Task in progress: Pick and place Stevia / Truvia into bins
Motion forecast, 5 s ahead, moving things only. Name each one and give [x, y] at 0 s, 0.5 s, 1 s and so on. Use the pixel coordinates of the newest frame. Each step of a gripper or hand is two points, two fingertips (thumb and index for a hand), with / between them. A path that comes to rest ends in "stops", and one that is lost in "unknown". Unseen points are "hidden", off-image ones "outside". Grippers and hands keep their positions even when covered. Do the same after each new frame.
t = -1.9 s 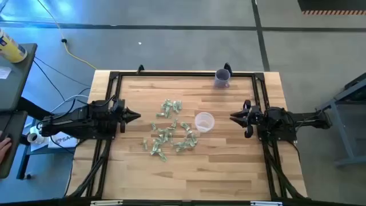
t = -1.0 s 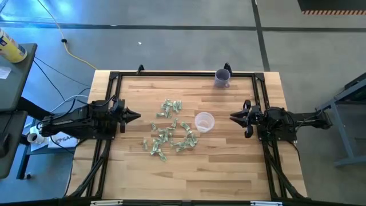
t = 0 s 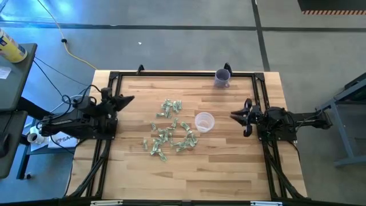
clear plastic cup: [204, 122] [204, 122] [204, 122] [204, 122] [204, 122] [204, 122] [204, 122] [204, 122] [203, 121] [200, 117] [188, 111]
robot's left gripper: [135, 96]/[135, 97] [147, 87]/[146, 86] [170, 82]/[171, 82] [156, 89]/[158, 90] [162, 91]/[163, 93] [160, 95]/[162, 99] [158, 104]/[159, 107] [158, 110]/[159, 112] [158, 113]/[159, 115] [156, 113]/[157, 115] [154, 111]/[155, 113]
robot's right gripper: [230, 116]/[230, 113] [240, 91]/[240, 90] [219, 91]/[219, 92] [223, 106]/[225, 104] [220, 108]/[222, 106] [218, 107]/[223, 102] [215, 115]/[216, 108] [216, 121]/[218, 116] [209, 119]/[212, 114] [201, 109]/[201, 108] [187, 104]/[188, 103]

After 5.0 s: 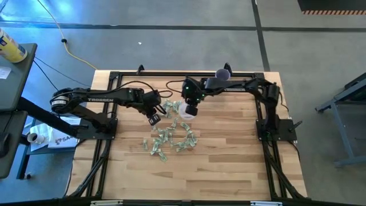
clear plastic cup: [188, 111] [186, 114] [185, 115] [185, 115] [185, 115] [185, 115] [183, 115] [178, 116] stops
green sweetener packet: [180, 105] [180, 105] [180, 105] [180, 105] hidden hidden hidden [186, 101] hidden hidden hidden
robot's left gripper: [154, 111]/[155, 113] [153, 108]/[154, 110] [154, 108]/[155, 111] [156, 102]/[157, 103] [155, 99]/[156, 101] [155, 99]/[156, 101] [154, 99]/[156, 101] [155, 99]/[156, 101] [155, 100]/[157, 102] [159, 108]/[160, 110] [157, 104]/[159, 106]
robot's right gripper: [187, 104]/[188, 103] [184, 109]/[185, 107] [188, 103]/[190, 96] [177, 94]/[181, 90] [178, 104]/[182, 100] [178, 105]/[181, 102] [181, 100]/[181, 100] [175, 88]/[175, 88] [178, 114]/[178, 114] [181, 99]/[181, 99] [186, 100]/[185, 93]

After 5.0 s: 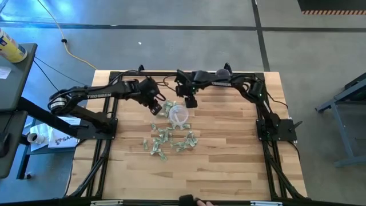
hand on the right: [198, 201]/[208, 202] [198, 202]/[208, 203] [207, 201]/[216, 202] [206, 200]/[218, 203] [201, 201]/[213, 204] [197, 202]/[208, 204] [195, 203]/[206, 204] [199, 199]/[210, 201] [201, 202]/[207, 200] outside outside
robot's left gripper: [157, 104]/[159, 106] [158, 99]/[159, 101] [158, 99]/[159, 101] [159, 101]/[161, 102] [171, 110]/[172, 111] [172, 115]/[174, 116] [172, 122]/[174, 123] [172, 122]/[174, 123] [171, 119]/[172, 121] [173, 111]/[174, 112] [175, 104]/[177, 104]
robot's right gripper: [186, 100]/[185, 93] [185, 102]/[184, 96] [192, 97]/[192, 93] [190, 90]/[189, 86] [195, 94]/[193, 88] [184, 101]/[181, 92] [184, 105]/[182, 97] [190, 101]/[188, 94] [187, 95]/[187, 89] [189, 94]/[189, 94] [188, 99]/[188, 99]

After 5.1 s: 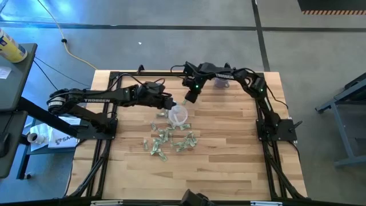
clear plastic cup: [178, 116] [178, 116] [178, 116] [178, 116] [176, 117] [176, 118] [176, 118] [176, 118] [178, 118] [184, 117] [188, 114]
green sweetener packet: [186, 101] [186, 101] [186, 101] hidden hidden hidden [205, 105] hidden hidden hidden hidden
robot's left gripper: [175, 103]/[177, 104] [174, 92]/[177, 93] [182, 92]/[188, 97] [182, 96]/[187, 101] [184, 103]/[187, 107] [190, 105]/[190, 106] [209, 109]/[209, 110] [179, 117]/[180, 118] [173, 122]/[174, 124] [182, 116]/[183, 117] [191, 107]/[191, 109]
robot's right gripper: [189, 100]/[189, 100] [204, 98]/[205, 97] [210, 88]/[213, 84] [211, 85]/[216, 81] [211, 85]/[216, 81] [212, 85]/[216, 81] [222, 81]/[226, 76] [227, 87]/[230, 82] [220, 107]/[222, 101] [223, 118]/[226, 114] [225, 119]/[229, 114]

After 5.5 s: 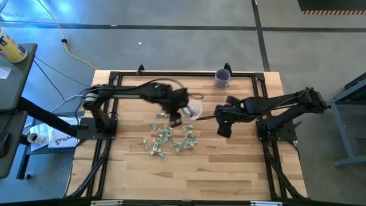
green sweetener packet: [194, 138] hidden hidden hidden hidden hidden hidden hidden [194, 113] stops
robot's left gripper: [176, 110]/[179, 118] [154, 116]/[158, 122] [148, 120]/[151, 126] [146, 119]/[149, 125] [145, 119]/[149, 125] [144, 119]/[147, 125] [143, 114]/[147, 119] [147, 121]/[153, 124] [153, 125]/[160, 126] [151, 128]/[156, 129] [149, 126]/[156, 128]
robot's right gripper: [219, 122]/[221, 115] [196, 146]/[198, 141] [188, 140]/[191, 137] [193, 141]/[196, 137] [192, 138]/[195, 136] [194, 125]/[194, 125] [193, 110]/[195, 108] [201, 111]/[210, 103] [204, 104]/[213, 96] [208, 103]/[216, 94] [206, 99]/[214, 91]

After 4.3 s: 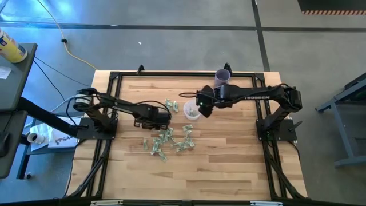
green sweetener packet: [153, 126] [152, 129] [152, 129] hidden hidden [191, 111] [191, 111] [191, 111] [191, 111] hidden hidden
robot's left gripper: [150, 128]/[156, 128] [151, 126]/[157, 127] [148, 129]/[154, 131] [163, 113]/[164, 113] [195, 105]/[197, 107] [149, 110]/[156, 118] [140, 145]/[150, 147] [148, 130]/[149, 130] [186, 94]/[187, 95] [172, 108]/[176, 114] [161, 115]/[166, 122]
robot's right gripper: [207, 103]/[216, 94] [207, 101]/[215, 92] [207, 98]/[215, 89] [214, 96]/[222, 87] [229, 94]/[240, 86] [227, 92]/[237, 84] [219, 99]/[227, 90] [220, 99]/[229, 90] [229, 96]/[240, 89] [230, 99]/[240, 92] [219, 105]/[228, 97]

